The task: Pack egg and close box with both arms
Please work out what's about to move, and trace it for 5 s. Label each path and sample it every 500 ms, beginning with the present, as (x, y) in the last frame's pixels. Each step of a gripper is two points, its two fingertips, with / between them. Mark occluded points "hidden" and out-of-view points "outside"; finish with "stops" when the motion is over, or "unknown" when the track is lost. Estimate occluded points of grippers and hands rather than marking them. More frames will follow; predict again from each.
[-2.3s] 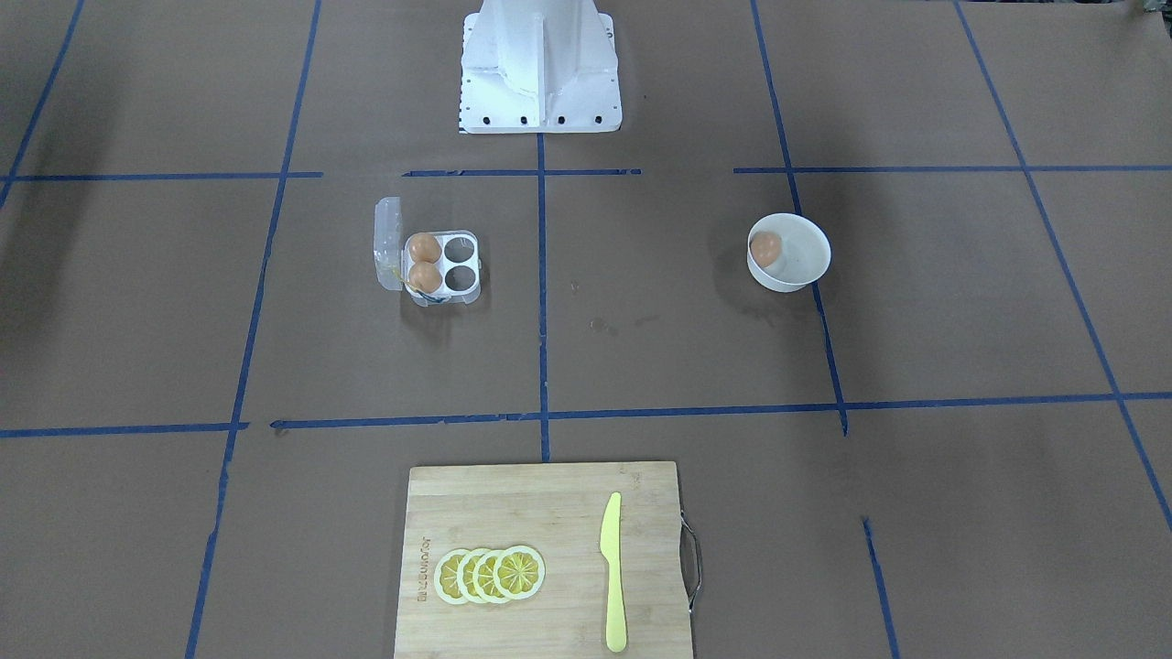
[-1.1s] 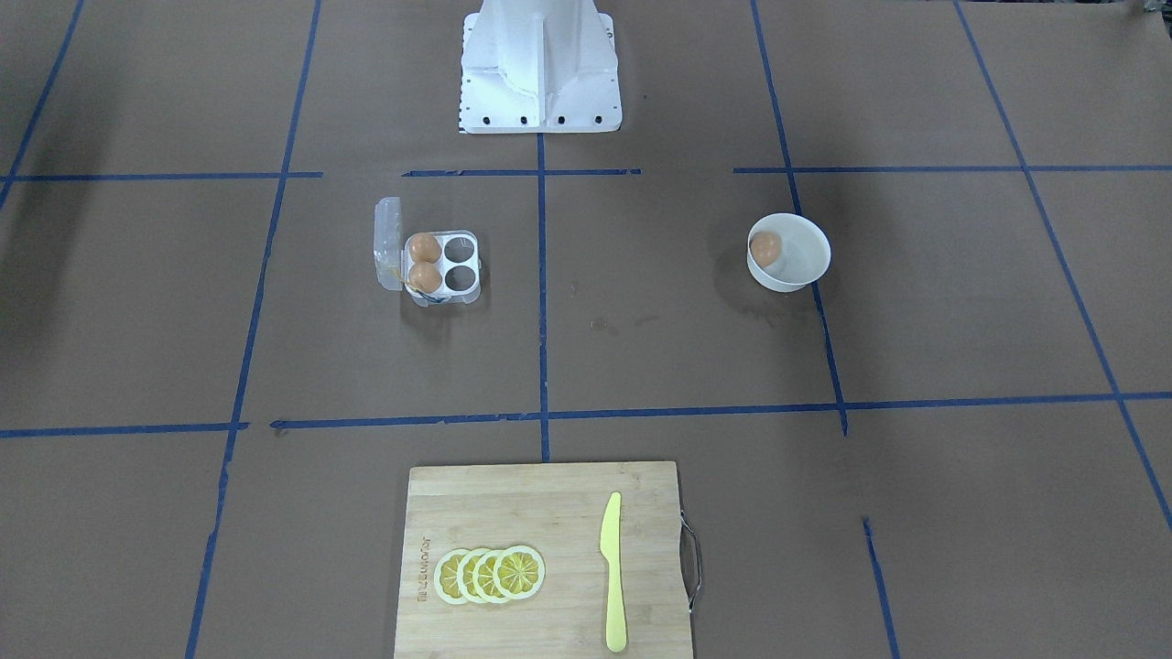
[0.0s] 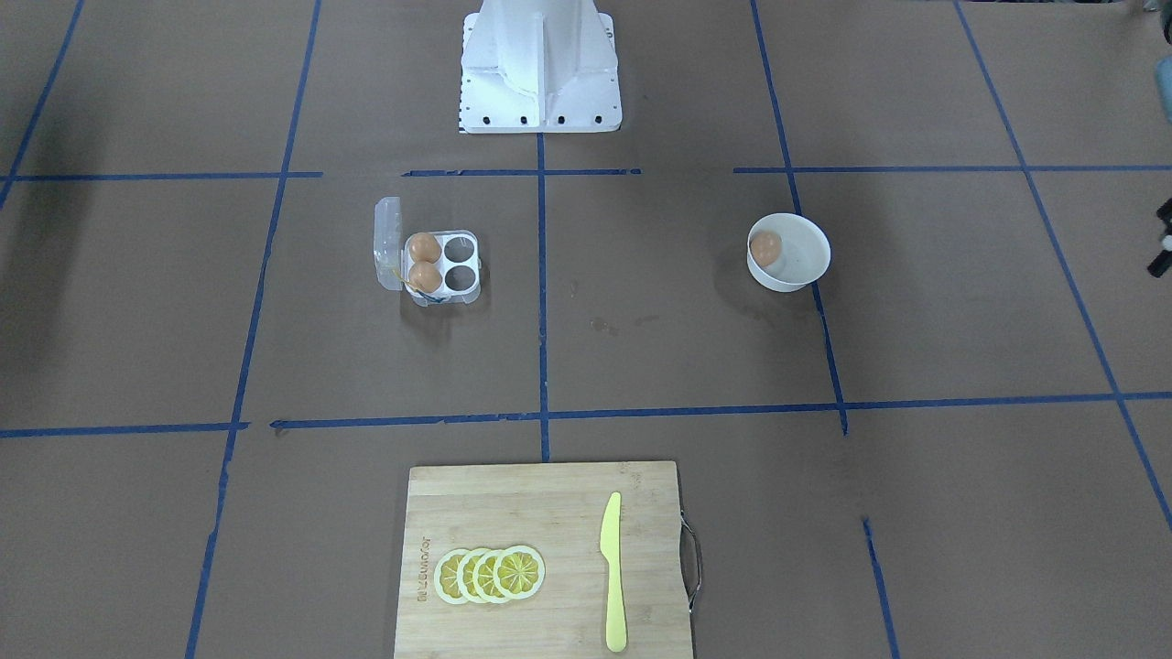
robot's left gripper: outside/(1139, 281) (1068, 321)/(990, 284) (927, 288)/(859, 263) (853, 269)/(800, 259) (828, 268)/(781, 261) (814, 264)/(768, 257) (802, 258)/(757, 251) (804, 260)/(760, 254) (801, 259)/(757, 253) (797, 259)/(757, 253) (792, 258)/(758, 253)

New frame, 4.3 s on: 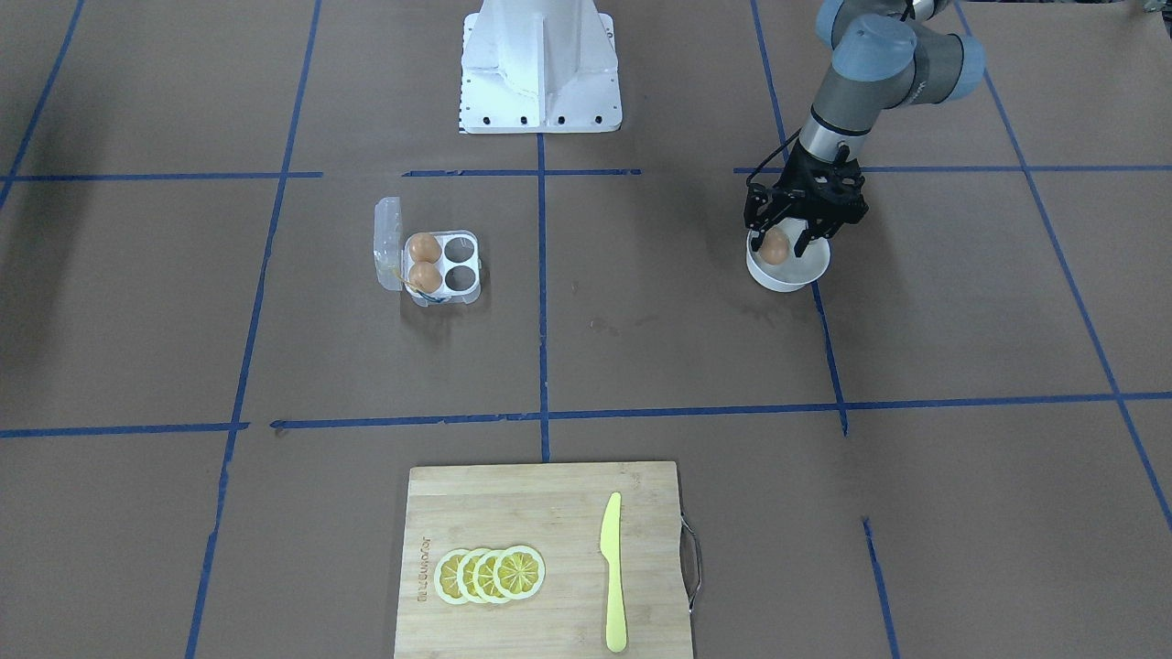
brown egg: (773, 245) (774, 245) (780, 248) (801, 258) (712, 251) (604, 241) (496, 231) (477, 239) (454, 241) (454, 234) (458, 229)
robot's left gripper: (799, 258)/(756, 252) (793, 259)/(758, 253) (790, 258)/(761, 253) (816, 270)/(785, 266) (739, 282)/(706, 271) (594, 261)/(560, 243) (508, 246)/(474, 226) (485, 256)/(453, 240) (462, 258)/(430, 242) (463, 253)/(434, 235) (466, 244)/(440, 223)

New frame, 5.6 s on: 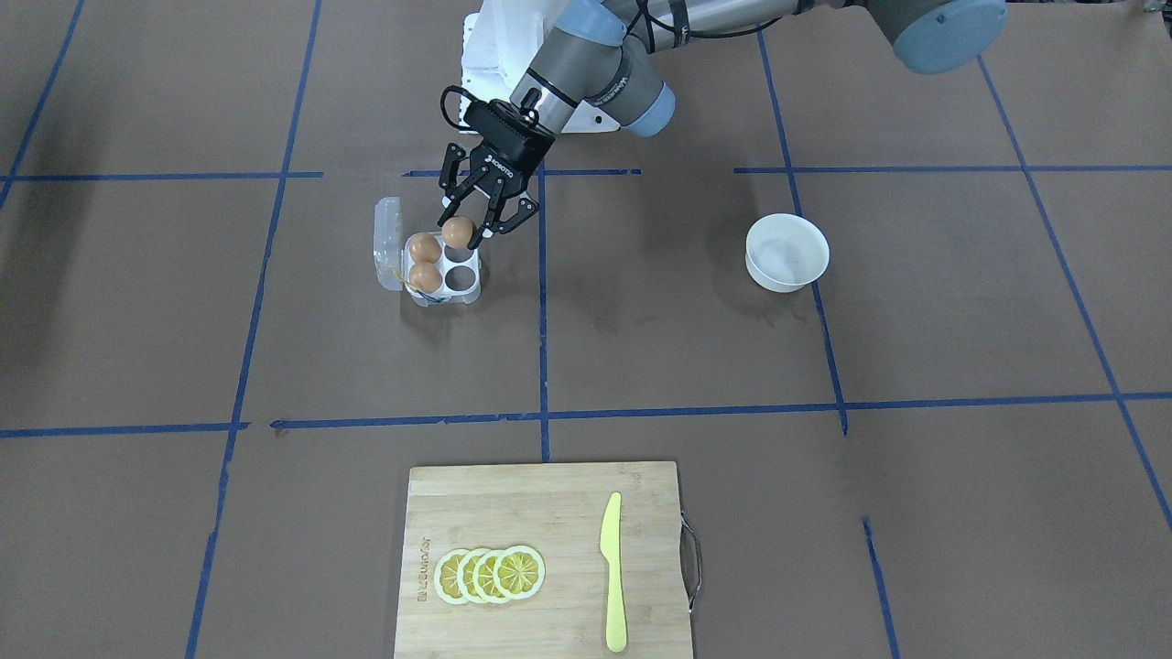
robot's left gripper: (465, 251)/(440, 231) (458, 255)/(433, 236) (457, 256)/(432, 236) (460, 257)/(428, 232) (461, 250)/(415, 211) (463, 249)/(412, 201) (564, 276)/(502, 233) (788, 329)/(705, 303) (1101, 352)/(998, 330) outside outside
robot's right gripper: outside outside outside outside outside outside outside outside outside outside (90, 223)/(17, 230)

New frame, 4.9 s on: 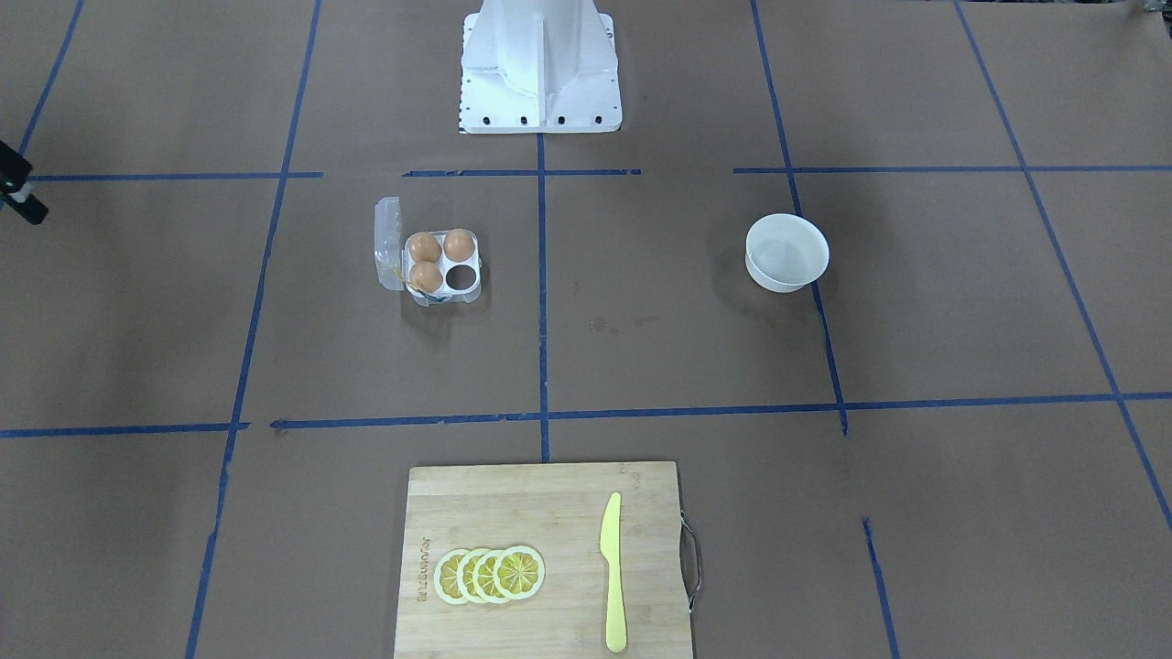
robot's right gripper: (34, 218)/outside (203, 231)/(134, 235) (305, 237)/(250, 239) (348, 233)/(294, 236) (414, 222)/(360, 225) (441, 212)/(384, 215) (409, 223)/(337, 226) (289, 253)/(205, 258) (53, 254)/outside outside outside

